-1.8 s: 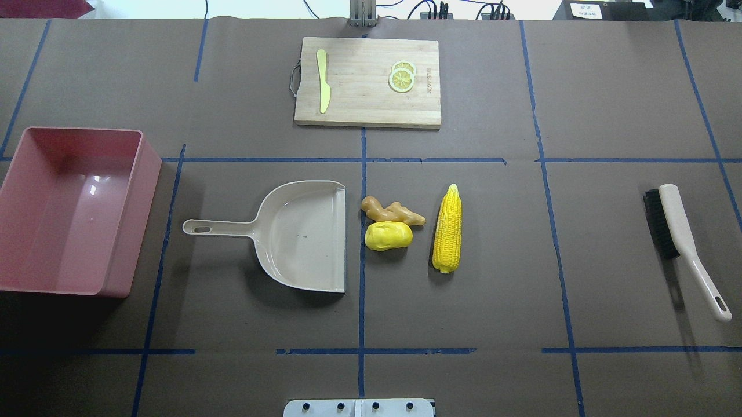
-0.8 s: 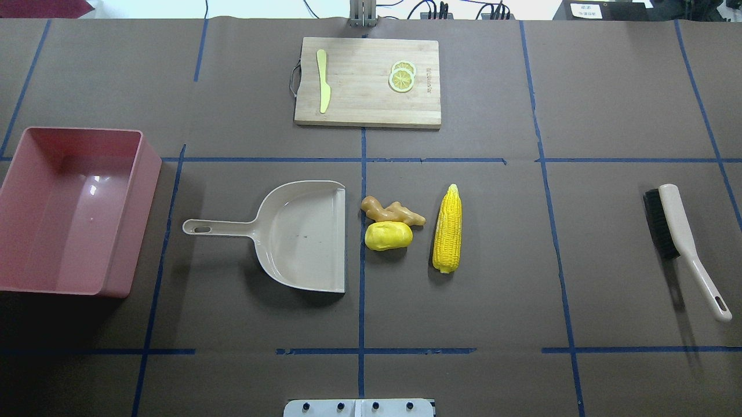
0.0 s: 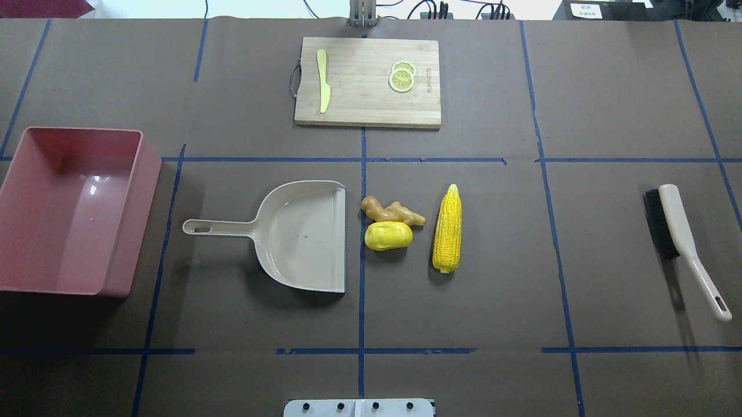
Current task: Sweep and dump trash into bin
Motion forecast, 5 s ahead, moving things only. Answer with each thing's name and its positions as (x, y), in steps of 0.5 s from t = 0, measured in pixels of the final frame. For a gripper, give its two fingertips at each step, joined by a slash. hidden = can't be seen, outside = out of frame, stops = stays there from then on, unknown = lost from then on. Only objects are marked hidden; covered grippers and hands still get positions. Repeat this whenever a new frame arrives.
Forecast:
beige hand brush with black bristles: (679, 240) (679, 240) (679, 240) (679, 240) (679, 240) (679, 240) (679, 240) (679, 240) (681, 240) (681, 237) (677, 225)
robot's left gripper: outside outside outside/(19, 101) (77, 94)/(105, 125) (108, 117)/(133, 148) (128, 120)/(151, 153) (148, 129)/(168, 163) (153, 135)/(173, 169) (154, 136)/(174, 170) (155, 135)/(174, 169) (162, 131)/(174, 171)
robot's right gripper: outside outside outside outside outside (708, 245)/outside (685, 265)/(730, 271) (669, 273)/(711, 277) (670, 276)/(696, 278) (678, 277)/(690, 278) (672, 263)/(684, 264)

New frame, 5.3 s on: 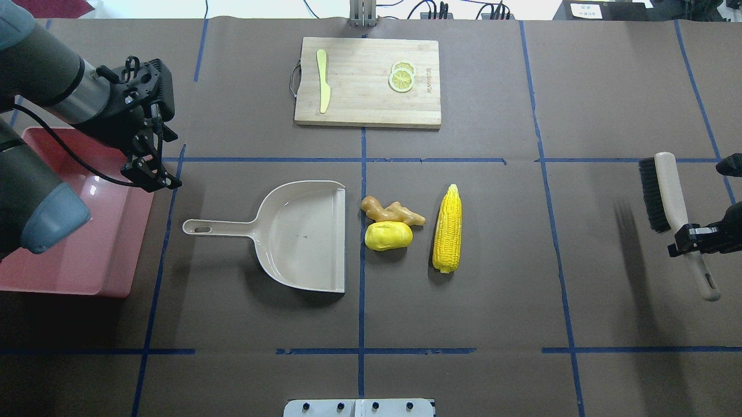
beige dustpan: (290, 235) (290, 235) (290, 235) (290, 235) (290, 235) (290, 235) (289, 226) (288, 219) (292, 220) (297, 224) (300, 227)
beige hand brush with black bristles: (674, 213) (651, 193) (639, 188) (633, 188) (628, 188) (626, 188) (622, 189) (608, 194) (584, 209) (551, 223) (518, 237)
robot's left gripper: (175, 144)/(179, 186) (210, 172)/(208, 216) (225, 193)/(222, 235) (232, 206)/(228, 247) (233, 212)/(229, 252) (229, 216)/(226, 252) (224, 218)/(223, 234) (226, 217)/(225, 231) (226, 218)/(225, 232) (231, 222)/(230, 236) (233, 226)/(232, 241)
robot's right gripper: (666, 253)/(678, 254) (641, 232)/(653, 233) (630, 227)/(643, 228) (626, 228)/(638, 229) (622, 228)/(634, 229) (617, 229)/(630, 230) (616, 229)/(628, 230) (602, 233)/(614, 234) (583, 244)/(595, 245) (546, 265)/(558, 266) (510, 274)/(523, 274)

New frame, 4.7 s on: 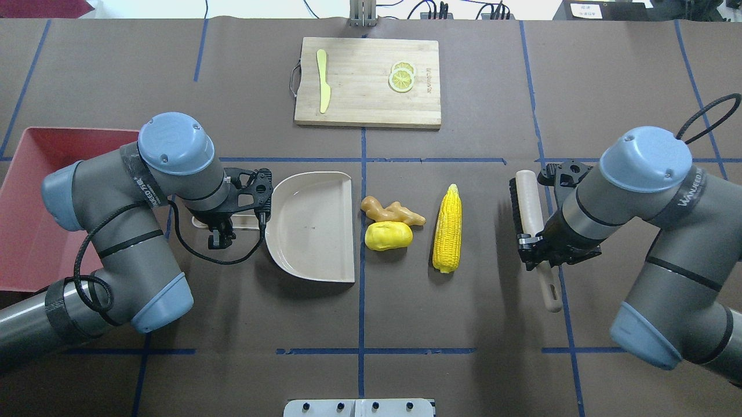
beige dustpan: (299, 226) (301, 228) (302, 231) (304, 226) (305, 225) (307, 227) (309, 231) (310, 233) (324, 245) (330, 250) (330, 231)
beige hand brush with black bristles: (532, 229) (505, 244) (477, 259) (457, 267) (438, 271) (403, 277) (359, 272) (361, 258) (378, 238) (410, 217) (464, 186)
tan ginger root: (392, 212) (392, 212) (392, 212) (388, 212) (374, 207) (356, 204) (323, 202) (319, 202) (328, 216) (336, 220) (336, 201)
yellow potato: (388, 236) (388, 236) (388, 236) (388, 236) (377, 235) (342, 245) (307, 251) (304, 250) (313, 262) (322, 267) (320, 251)
yellow corn cob: (448, 231) (447, 229) (447, 228) (434, 230) (414, 234) (379, 241) (332, 238) (328, 237) (340, 252) (350, 256) (350, 237)
robot's left gripper: (232, 224)/(231, 239) (235, 228)/(234, 243) (237, 230)/(235, 244) (236, 222)/(235, 237) (237, 219)/(236, 234) (240, 224)/(239, 239) (242, 227)/(241, 241) (244, 228)/(243, 243) (255, 244)/(254, 259) (265, 251)/(265, 265) (271, 247)/(270, 261)
robot's right gripper: (526, 268)/(539, 269) (499, 283)/(513, 283) (475, 294)/(488, 293) (458, 299)/(471, 298) (441, 303)/(454, 301) (408, 310)/(421, 308) (358, 303)/(371, 301) (351, 291)/(364, 290) (371, 276)/(385, 275) (402, 255)/(417, 255) (453, 225)/(468, 226)

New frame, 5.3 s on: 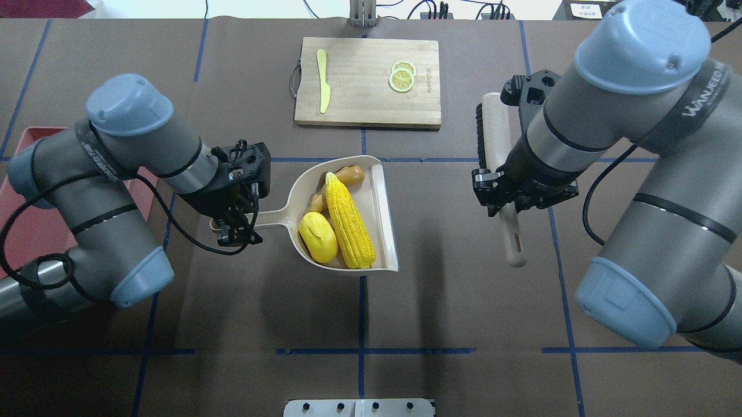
beige dustpan: (329, 215) (266, 176) (165, 148) (63, 113) (7, 95) (5, 121) (4, 149) (3, 171) hidden hidden hidden
beige hand brush with black bristles: (500, 166) (558, 163) (612, 160) (650, 162) (674, 171) (683, 184) (688, 197) (692, 210) (690, 214) (694, 217) (698, 221)
tan ginger root: (335, 185) (272, 145) (172, 118) (63, 77) (1, 44) hidden hidden hidden hidden (86, 188) (91, 192)
yellow potato: (318, 237) (251, 201) (153, 178) (55, 148) (2, 127) hidden hidden hidden hidden (52, 247) (46, 263)
yellow corn cob: (349, 222) (284, 182) (185, 154) (77, 122) (8, 111) hidden hidden hidden (55, 194) (87, 253) (88, 256)
robot's left gripper: (259, 229)/(259, 243) (193, 199)/(193, 214) (93, 193)/(94, 208) outside outside outside outside outside outside outside outside
robot's right gripper: (489, 214)/(505, 214) (551, 209)/(567, 209) (607, 207)/(623, 206) (648, 205)/(664, 204) (671, 217)/(687, 216) (680, 228)/(696, 227) (686, 239)/(701, 238) (690, 251)/(705, 250) (690, 254)/(703, 254) (694, 259)/(708, 258) (701, 265)/(714, 264)

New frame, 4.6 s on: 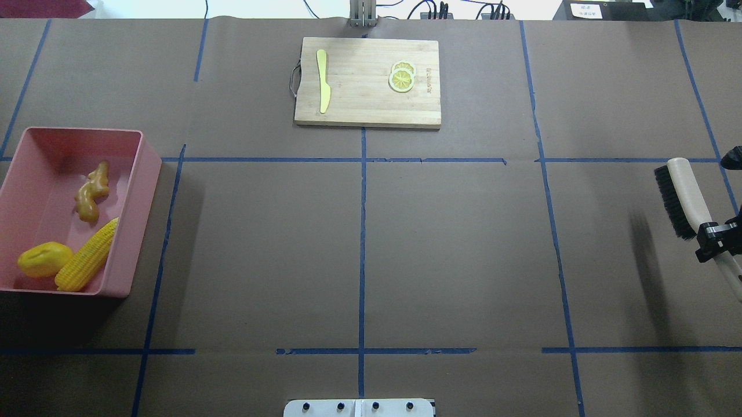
beige dustpan: hidden hidden hidden hidden hidden hidden hidden hidden (5, 130) (31, 135) (74, 143)
beige hand brush with black bristles: (694, 218) (699, 222) (699, 224) (694, 227) (691, 228) (689, 229) (687, 231) (684, 233) (675, 235) stops
robot's right gripper: (696, 260)/(710, 259) (700, 265)/(713, 265) (694, 262)/(706, 262) (688, 265)/(700, 265) (686, 265)/(698, 265) (685, 266)/(697, 266) (684, 270)/(695, 270) (679, 269)/(698, 270) (668, 262)/(709, 262) (686, 227)/(726, 229) (720, 188)/outside

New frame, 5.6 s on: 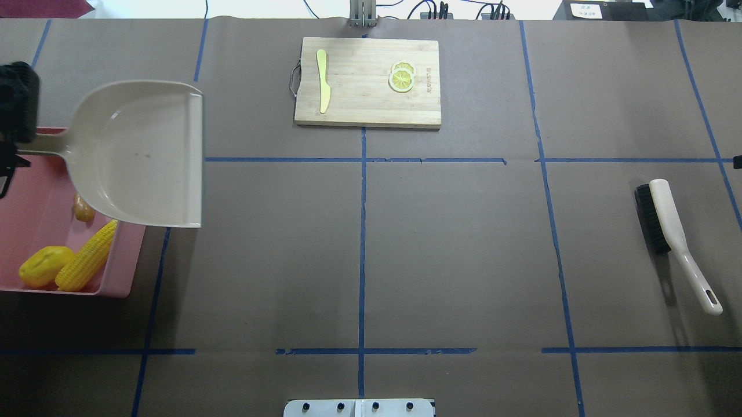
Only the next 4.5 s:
beige dustpan: (124, 152) (190, 183) (236, 201) (263, 207) (278, 210) (289, 218) (294, 225) stops
robot's left gripper: (25, 146)/(23, 165) (106, 166)/(101, 184) (163, 186)/(159, 202) (191, 194)/(187, 209) (214, 199)/(211, 213) (224, 209)/(222, 223) (233, 215)/(229, 232) (230, 200)/(222, 241) (224, 176)/(225, 220) (155, 135)/(175, 175)
robot's right gripper: (731, 166)/outside outside outside outside outside outside outside outside stops

